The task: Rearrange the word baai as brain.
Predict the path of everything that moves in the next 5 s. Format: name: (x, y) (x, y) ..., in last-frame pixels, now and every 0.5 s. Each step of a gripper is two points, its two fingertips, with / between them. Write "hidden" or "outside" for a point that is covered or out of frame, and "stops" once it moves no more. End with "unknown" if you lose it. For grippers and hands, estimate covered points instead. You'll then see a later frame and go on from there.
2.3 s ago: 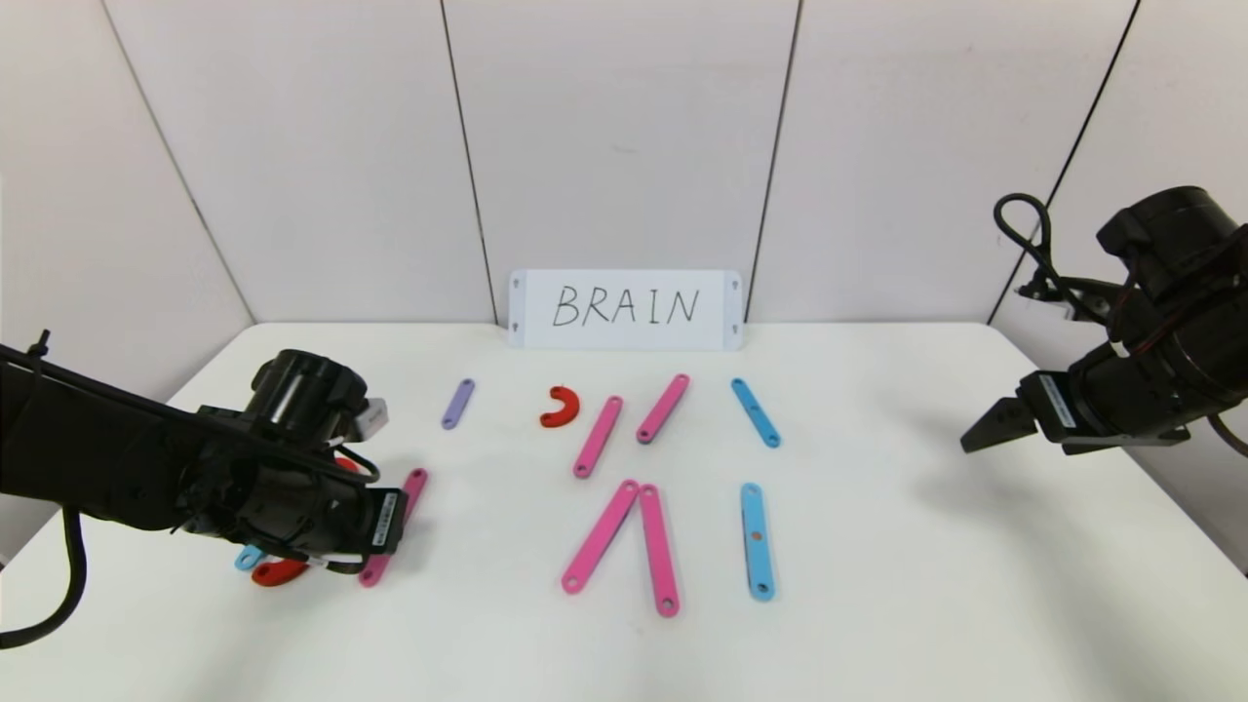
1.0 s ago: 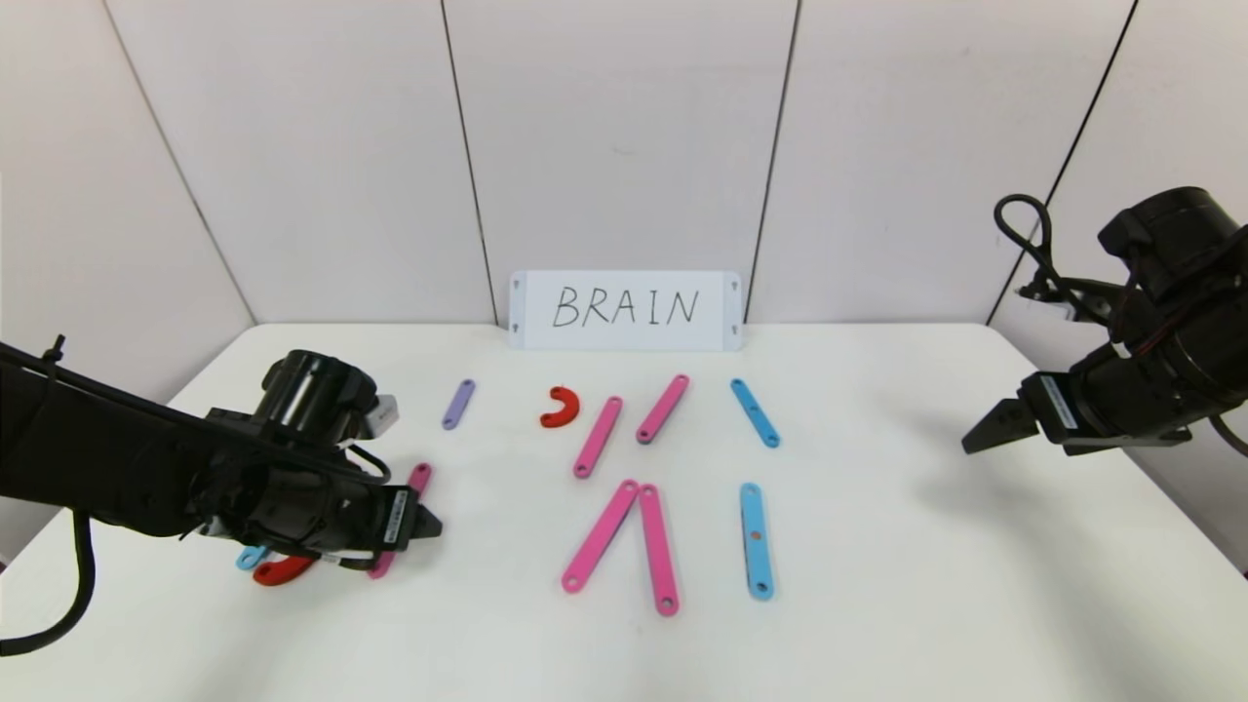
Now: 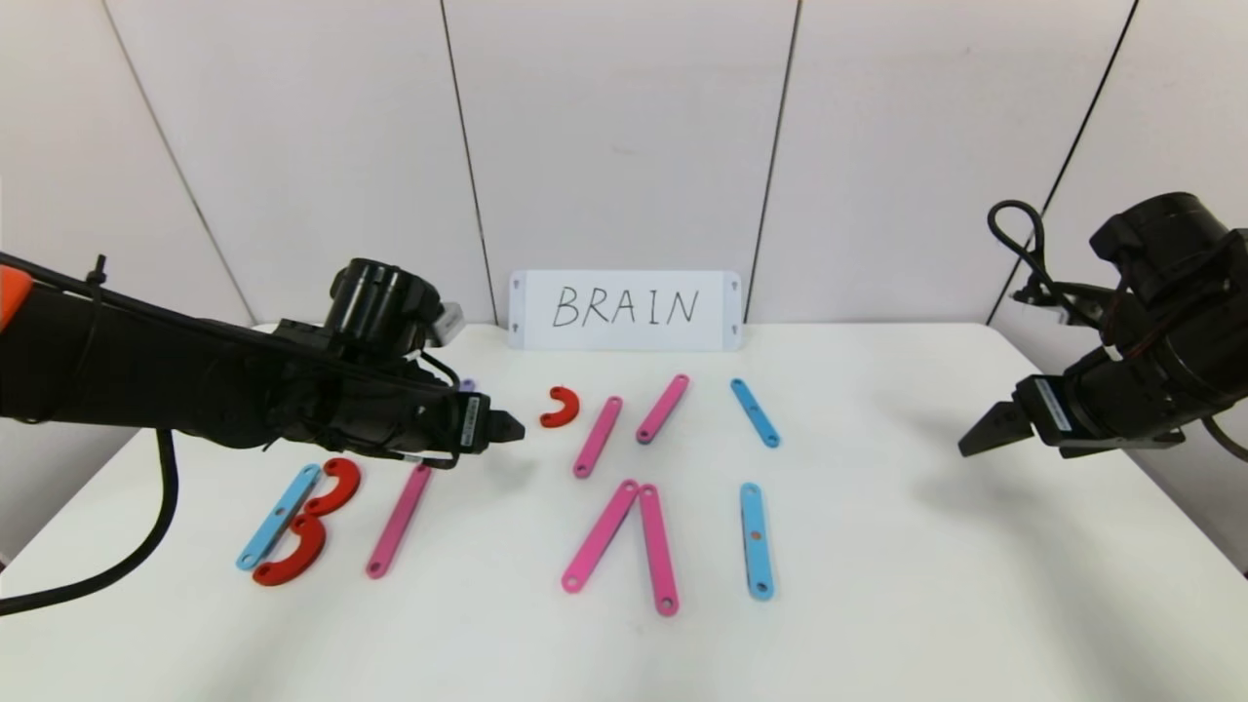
robot's left gripper: (433, 428)/(513, 433) (476, 399)/(546, 415) (500, 400)/(567, 416) (520, 398)/(586, 415) (523, 400)/(588, 416) (519, 399)/(583, 414) (520, 402)/(584, 418) (519, 407)/(583, 424) (516, 413)/(578, 434) (517, 405)/(581, 426) (524, 402)/(588, 420)

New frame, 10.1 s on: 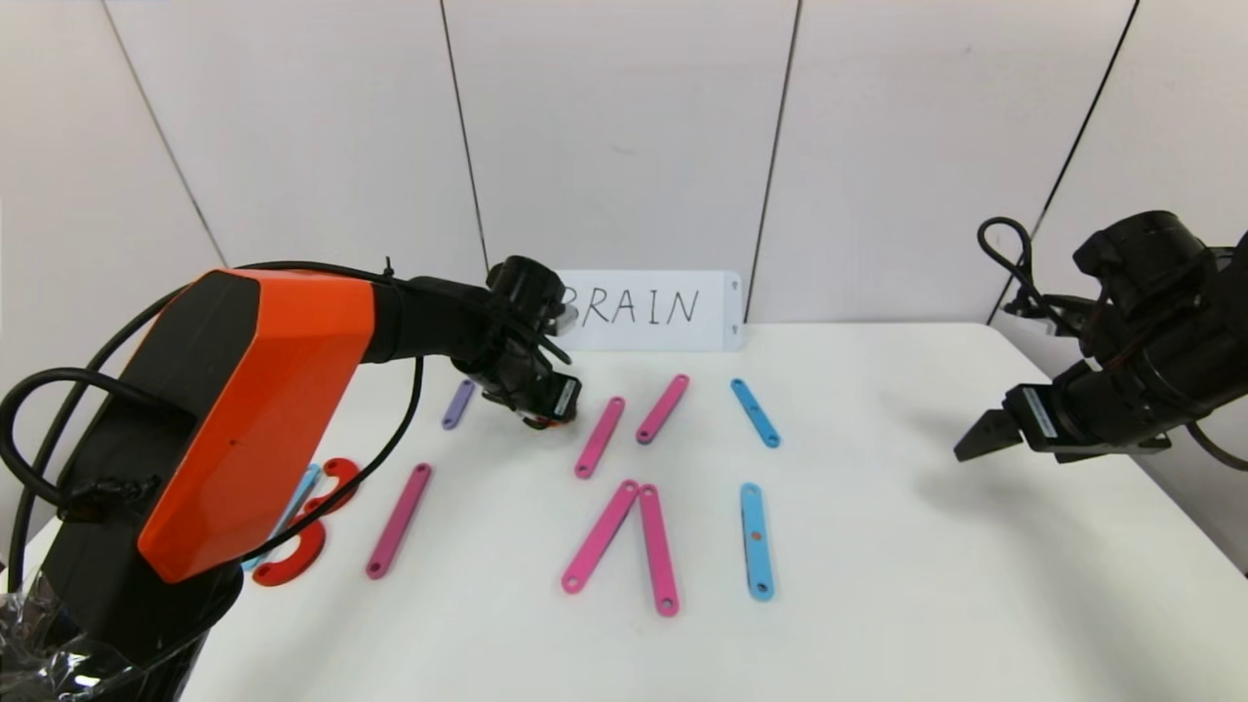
red curved piece: (550, 409) (548, 411) (542, 411) (518, 428) (483, 456) (448, 484) (438, 496) stops
robot's left gripper: (539, 410)/(572, 420) (554, 419)/(564, 422) (546, 415)/(556, 418) (528, 408)/(539, 411) (482, 450)/(494, 454) (446, 483)/(459, 488) (443, 488)/(455, 492) (446, 496)/(457, 500) (446, 499)/(457, 503) (441, 501)/(452, 505) (435, 509)/(446, 514)

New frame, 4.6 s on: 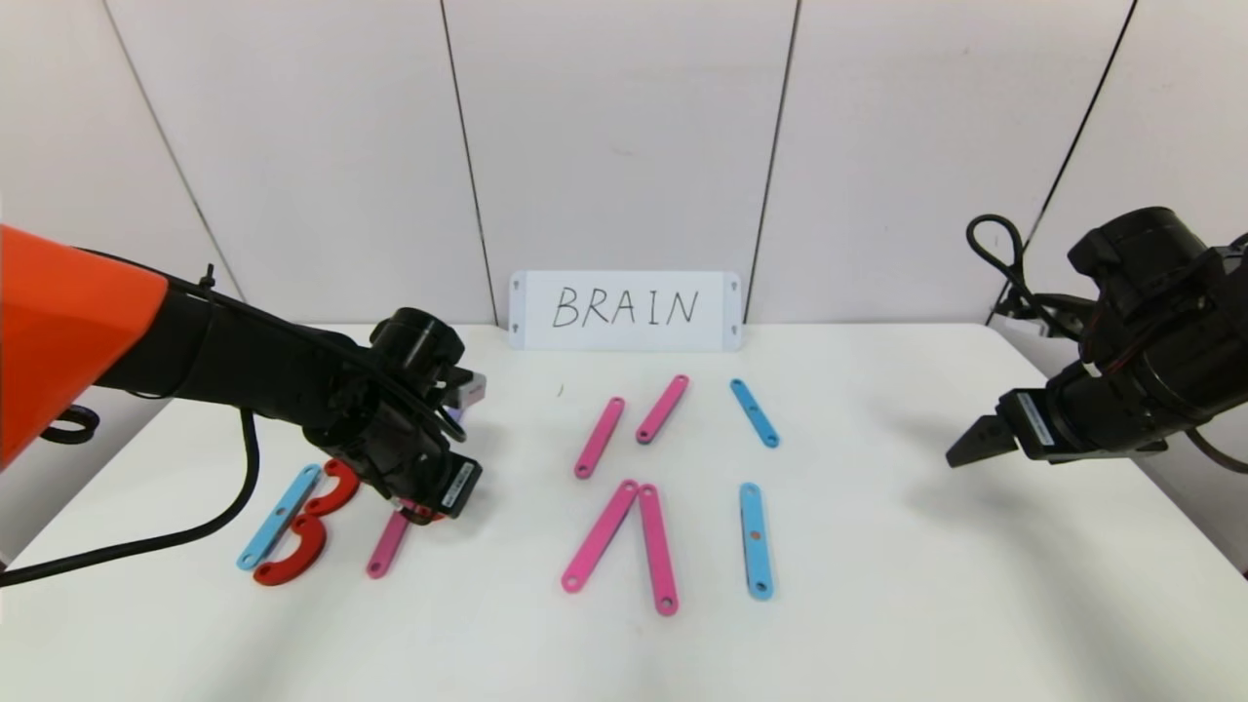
robot's left gripper: (440, 502)/(451, 507) (433, 509)/(447, 515) (433, 492)/(487, 517) (439, 488)/(503, 521) (431, 452)/(500, 481) (416, 434)/(486, 457) (406, 434)/(476, 459) (395, 438)/(465, 465) (392, 443)/(461, 470) (413, 409)/(481, 432) (422, 393)/(489, 409)

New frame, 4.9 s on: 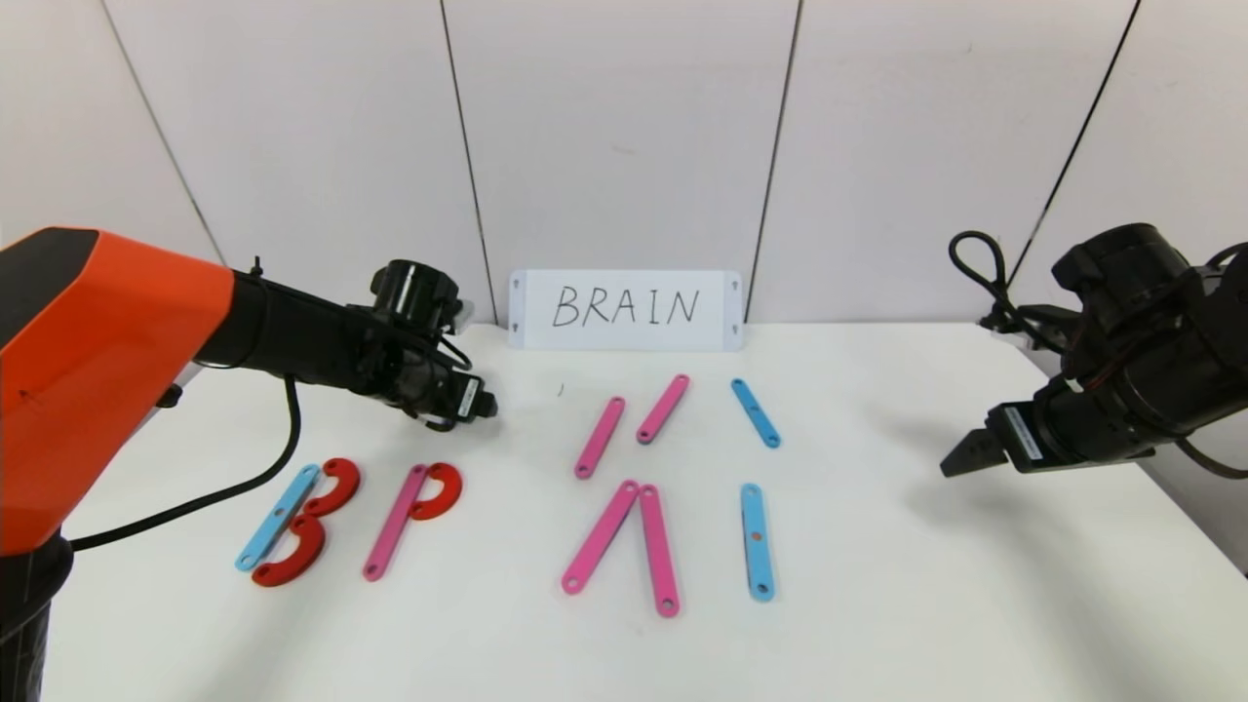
short purple strip: hidden hidden hidden (458, 404) (458, 404) (458, 404) (456, 404) (464, 402) (461, 389) (444, 392) (408, 448)
robot's left gripper: (424, 392)/(491, 409) (412, 391)/(481, 399) (422, 405)/(493, 406) (417, 400)/(487, 401) (415, 401)/(485, 402) (417, 403)/(486, 403) (431, 404)/(474, 405) (461, 407)/(471, 407) (460, 392)/(470, 392) (444, 385)/(456, 382) (393, 461)/(407, 455)

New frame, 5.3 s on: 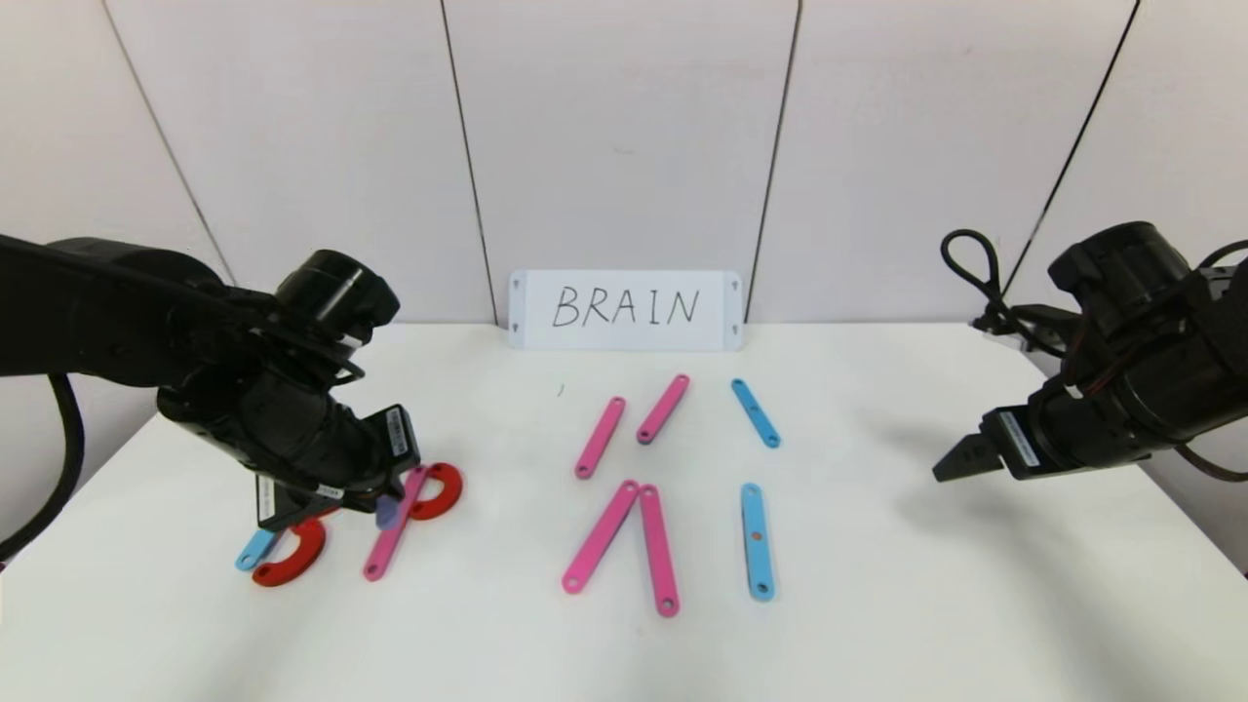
short purple strip: (388, 489) (398, 553) (409, 573) (412, 581) (422, 578) (427, 565) stops
robot's left gripper: (379, 503)/(393, 496) (394, 558)/(408, 551) (402, 577)/(417, 569) (405, 584)/(420, 577) (415, 576)/(429, 569) (421, 566)/(435, 559) (420, 566)/(433, 560) (416, 568)/(429, 561) (413, 570)/(428, 562) (392, 584)/(462, 548) (380, 569)/(485, 523)

